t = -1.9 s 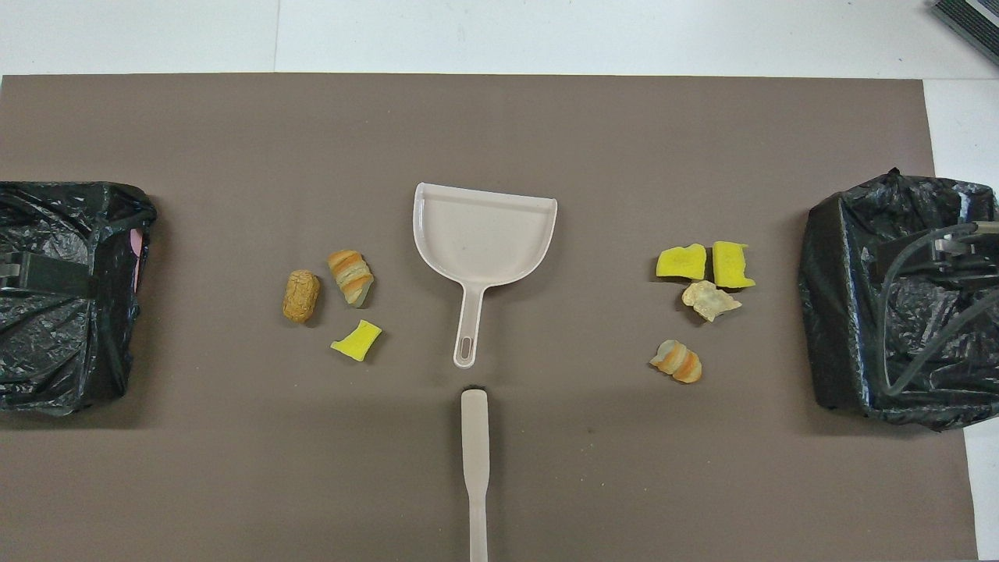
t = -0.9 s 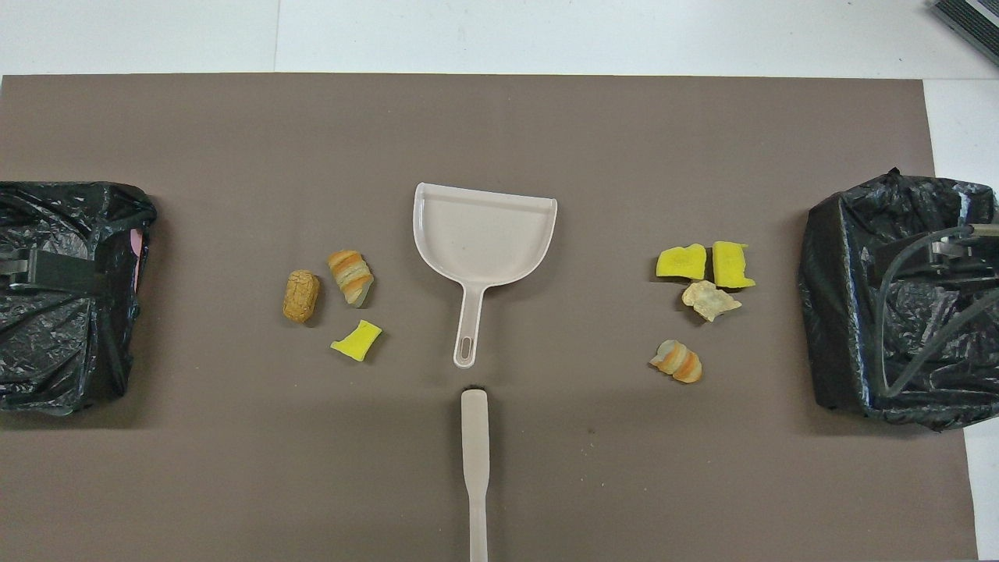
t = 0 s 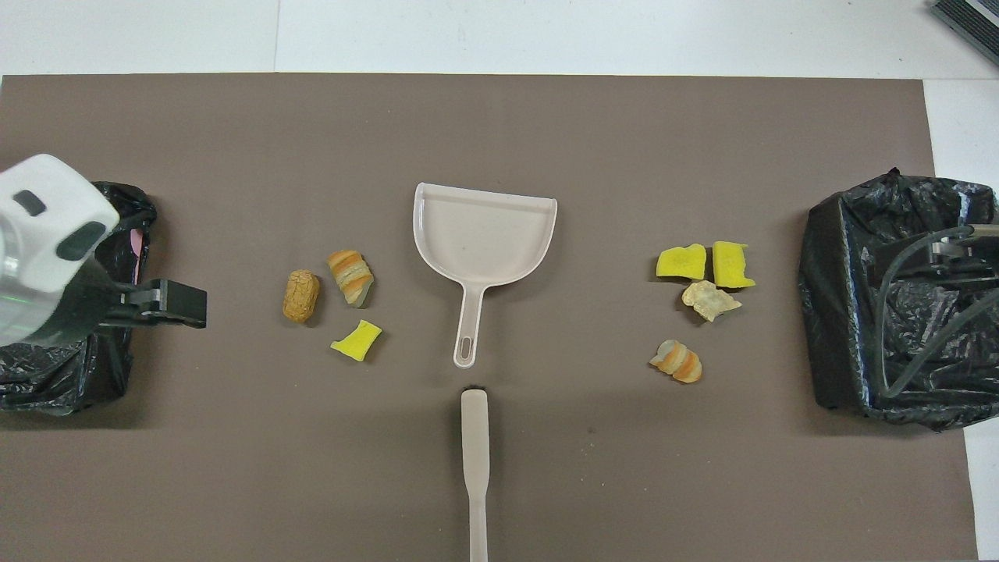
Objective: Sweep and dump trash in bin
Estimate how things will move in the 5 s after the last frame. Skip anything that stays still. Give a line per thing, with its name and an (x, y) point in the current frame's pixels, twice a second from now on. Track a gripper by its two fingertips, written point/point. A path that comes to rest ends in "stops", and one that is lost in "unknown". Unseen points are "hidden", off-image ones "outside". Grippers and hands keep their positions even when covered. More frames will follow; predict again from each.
beige hand brush: (476, 481) (476, 481) (476, 481) (476, 481) (476, 481) (475, 481) (445, 469) (383, 427) (294, 352) (252, 302) (257, 304)
robot's left gripper: (191, 313)/(102, 321) (331, 374)/(250, 377) (446, 446)/(375, 445) (497, 503)/(434, 498) (503, 515)/(442, 511) (494, 516)/(458, 514) (456, 497)/(440, 496) (396, 459)/(378, 458) (290, 379)/(272, 379) (247, 324)/(230, 324) (249, 324)/(232, 323)
robot's right gripper: (963, 280)/(874, 274) (950, 281)/(862, 278) (880, 261)/(798, 265) (779, 235)/(706, 235) (717, 237)/(648, 236) (716, 239)/(647, 238) (700, 248)/(631, 249) (665, 251)/(597, 247) (586, 264)/(522, 254) (507, 300)/(447, 293) (494, 329)/(448, 326)

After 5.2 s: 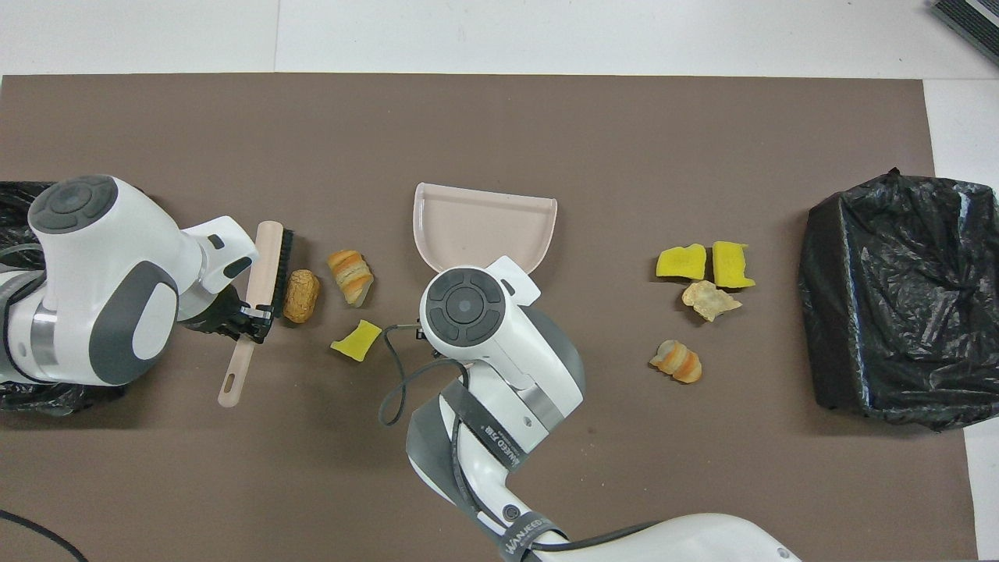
beige dustpan: (484, 250) (487, 237) (490, 225) (511, 241) (526, 280) (540, 305) (534, 308) (508, 311) (503, 309) (513, 294) (547, 278)
beige hand brush: (259, 304) (289, 322) (318, 340) (279, 301) (292, 324) (340, 343) (398, 363) (456, 380) (438, 357) (399, 346) (366, 348)
brown nugget: (300, 295) (326, 306) (352, 317) (353, 317) (353, 317) (369, 317) (427, 327) (482, 334) (476, 334) (488, 317) (522, 299)
striped croissant piece: (351, 276) (361, 277) (370, 278) (370, 278) (370, 278) (377, 278) (433, 283) (499, 283) (493, 281) (503, 265) (533, 245)
yellow sponge piece: (357, 340) (365, 346) (373, 351) (373, 351) (373, 351) (381, 354) (434, 365) hidden (465, 369) (468, 352) (504, 340)
robot's left gripper: (254, 331)/(238, 331) (283, 352)/(267, 352) (324, 367)/(308, 368) (284, 325)/(267, 328) (298, 346)/(283, 350) (349, 366)/(333, 369) (408, 384)/(393, 387) (473, 405)/(458, 408) (449, 373)/(434, 378) (414, 366)/(399, 371) (369, 371)/(353, 373)
robot's right gripper: (491, 335)/(450, 334) (493, 331)/(473, 333) (534, 308)/(515, 316) (598, 283)/(586, 301) (623, 283)/(620, 303) (635, 291)/(636, 311) (628, 291)/(629, 310) (600, 295)/(601, 315) (596, 294)/(597, 313) (608, 283)/(608, 303) (646, 258)/(648, 278)

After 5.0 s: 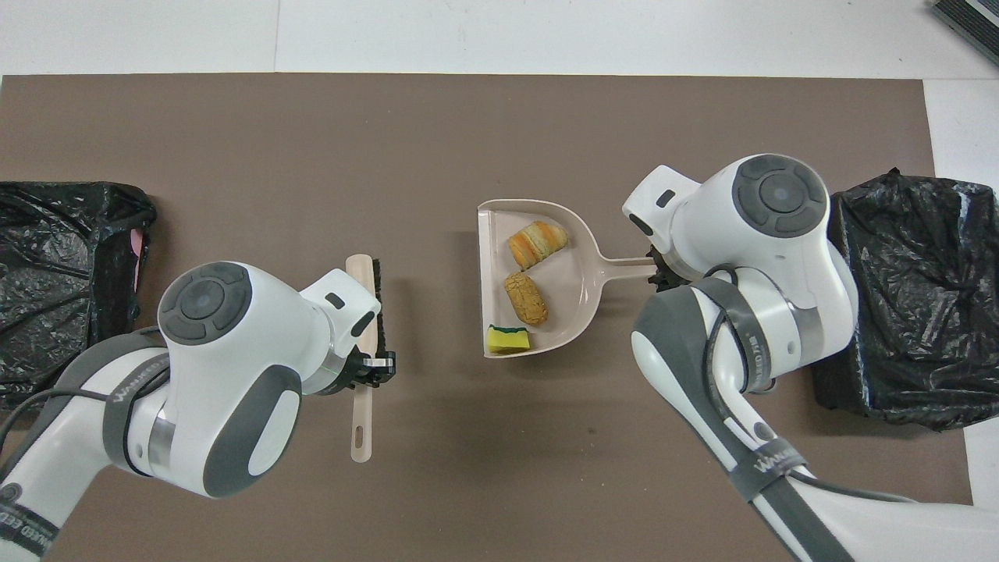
beige dustpan: (549, 276) (644, 272) (738, 267) (874, 281) (947, 289) (995, 304) (997, 314) (997, 314) hidden hidden (971, 275)
beige hand brush: (364, 348) (413, 398) (463, 449) (474, 448) stops
brown nugget: (524, 298) (616, 295) (707, 292) (837, 306) (913, 313) (953, 327) (954, 332) (917, 330) (881, 331) stops
striped croissant piece: (535, 244) (624, 237) (713, 230) (842, 242) (922, 249) (964, 269) (947, 279) (926, 280) stops
yellow sponge piece: (507, 339) (600, 340) (693, 340) (824, 353) (899, 358) (939, 366) (937, 367) (933, 359) (935, 359) (941, 367) (941, 367)
robot's left gripper: (371, 374)/(354, 375) (444, 460)/(427, 463) (474, 473)/(458, 475) (484, 472)/(469, 474) (500, 450)/(447, 458) (451, 369)/(391, 386) (353, 338)/(289, 353) (277, 331)/(210, 341) (224, 320)/(154, 328) (125, 294)/(41, 300) (84, 281)/outside
robot's right gripper: (651, 256)/(653, 277) (729, 244)/(734, 265) (862, 241)/(867, 264) (997, 256)/outside outside outside outside outside outside outside outside

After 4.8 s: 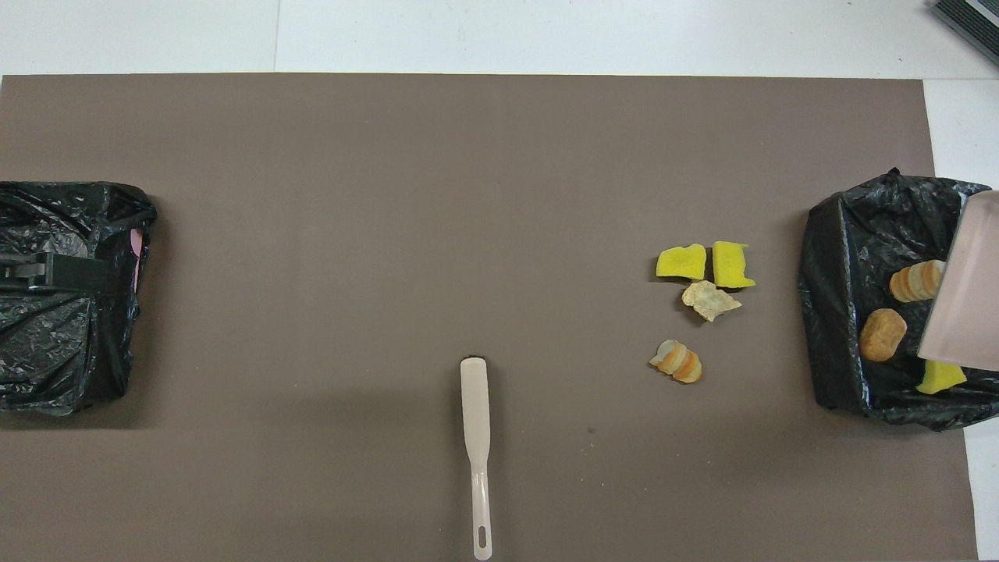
beige dustpan: (997, 287) (922, 253) (808, 221) (700, 204) (588, 190) (521, 203) (508, 210) stops
robot's left gripper: (100, 281)/(9, 287) (55, 292)/outside (72, 286)/outside (83, 279)/outside (68, 276)/outside (68, 277)/outside (68, 278)/outside (79, 278)/outside (106, 244)/(13, 251) (255, 210)/(176, 215) (414, 226)/(343, 224)
robot's right gripper: outside outside (909, 304)/(888, 319) (759, 299)/(735, 305) (608, 287)/(586, 289) (526, 294)/(506, 295) (519, 291)/(497, 290) (540, 290)/(482, 290) (580, 310)/(513, 311) (572, 373)/(506, 374) (543, 437)/(478, 436)

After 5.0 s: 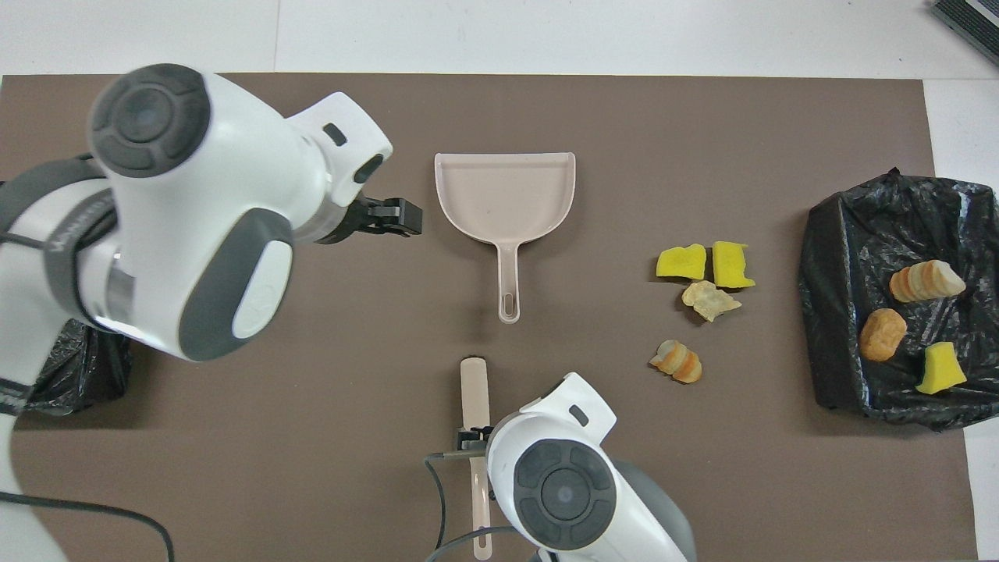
beige dustpan: (506, 211) (506, 211) (506, 211) (506, 211) (507, 212) (478, 196) (416, 193) (371, 249) (397, 322) (423, 341) (423, 343)
beige hand brush: (476, 450) (476, 450) (476, 450) (476, 450) (488, 455) (536, 451) (618, 417) (719, 371) (792, 329) (787, 326) (725, 328)
yellow sponge piece: (681, 262) (681, 262) (681, 262) (681, 262) (681, 262) (681, 262) (681, 262) (681, 262) (681, 262) (681, 262) (629, 273)
yellow sponge piece: (730, 264) (730, 264) (730, 264) (730, 264) (730, 264) (730, 264) (730, 264) (730, 264) (730, 264) (730, 264) (672, 268)
pale crumpled food scrap: (710, 300) (710, 300) (710, 300) (710, 300) (710, 300) (710, 300) (710, 300) (710, 300) (710, 300) (710, 300) (671, 320)
robot's left gripper: (402, 224)/(331, 221) (494, 236)/(430, 234) (521, 261)/(463, 259) (527, 264)/(472, 262) (516, 279)/(483, 278) (472, 268)/(453, 266) (363, 252)/(346, 242) (267, 286)/(261, 267) (296, 348)/(294, 327) (337, 378)/(331, 359) (337, 384)/(330, 366)
robot's right gripper: (546, 434)/(480, 433) (520, 463)/(458, 464) (512, 480)/(456, 484) (506, 484)/(465, 487) (498, 491)/(481, 491) (545, 488)/(528, 487) (627, 460)/(609, 459) (736, 407)/(718, 408) (812, 366)/(795, 367) (803, 359)/(788, 361) (750, 356)/(734, 358)

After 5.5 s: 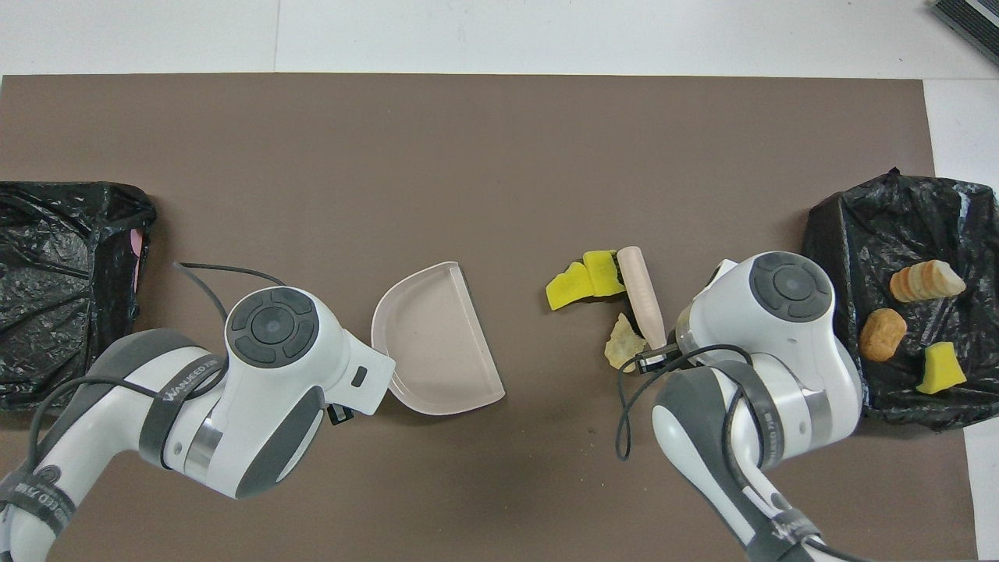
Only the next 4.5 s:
beige hand brush: (652, 329) (573, 353) (514, 377) (568, 381) (671, 369) (716, 382) (707, 400) (646, 407) (574, 385) (503, 368)
yellow sponge piece: (568, 286) (495, 299) (441, 304) (436, 306) (437, 310) stops
yellow sponge piece: (604, 273) (529, 293) (467, 315) (463, 321) (462, 325) stops
pale crumpled food scrap: (624, 343) (579, 375) hidden (574, 379) (574, 379) (574, 379) (574, 379) (574, 379) (537, 376) hidden
striped croissant piece: hidden hidden (676, 361) hidden (676, 361) (676, 361) (672, 362) (625, 358) (564, 338) (499, 312)
robot's right gripper: (672, 361)/(657, 365) (584, 389)/(569, 392) (525, 422)/(510, 426) (580, 426)/(563, 429) (692, 402)/(675, 402) (731, 421)/(714, 419) (718, 439)/(702, 438) (650, 447)/(635, 444) (566, 424)/(552, 418) (495, 398)/(480, 392)

